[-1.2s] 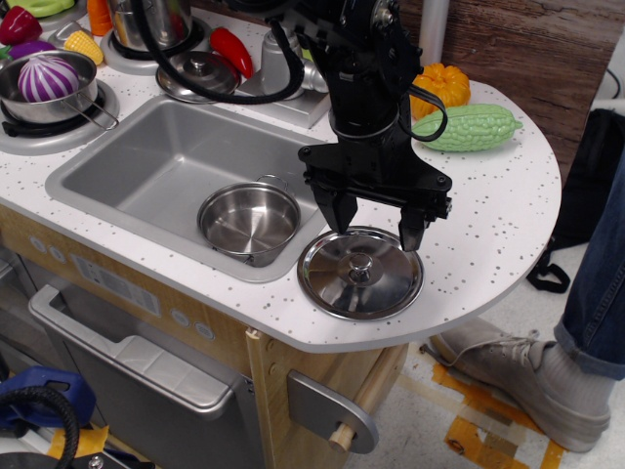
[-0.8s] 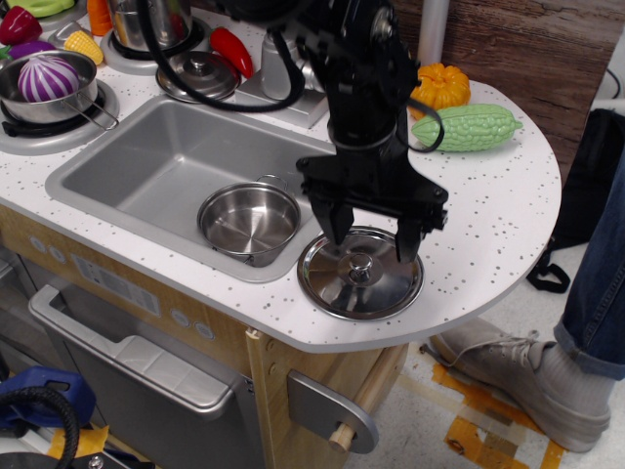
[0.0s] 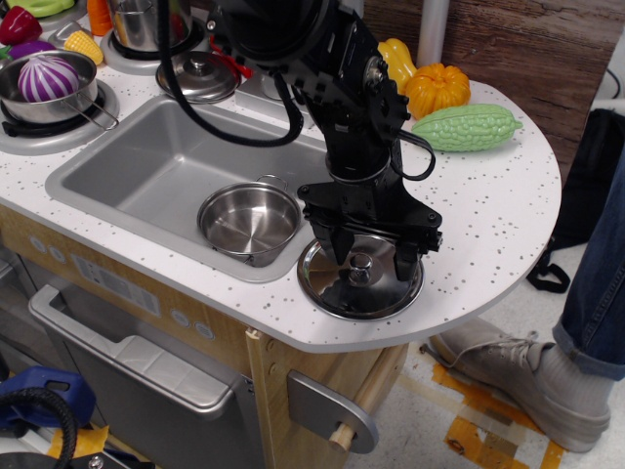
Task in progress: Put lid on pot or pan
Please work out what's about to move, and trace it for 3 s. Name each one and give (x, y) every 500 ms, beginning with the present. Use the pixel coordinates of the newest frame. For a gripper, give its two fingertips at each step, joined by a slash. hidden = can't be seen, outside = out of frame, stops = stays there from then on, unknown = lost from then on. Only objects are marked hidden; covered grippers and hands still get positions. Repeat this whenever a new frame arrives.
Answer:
round steel lid: (360, 273) (362, 272) (365, 270) (339, 255) (298, 230) (256, 206) (242, 201)
black robot gripper: (338, 264)/(404, 280) (340, 272)/(391, 286) (351, 272)/(376, 280) (328, 256)/(350, 263) (287, 229)/(306, 236) (246, 201)/(262, 210) (233, 196)/(245, 206)

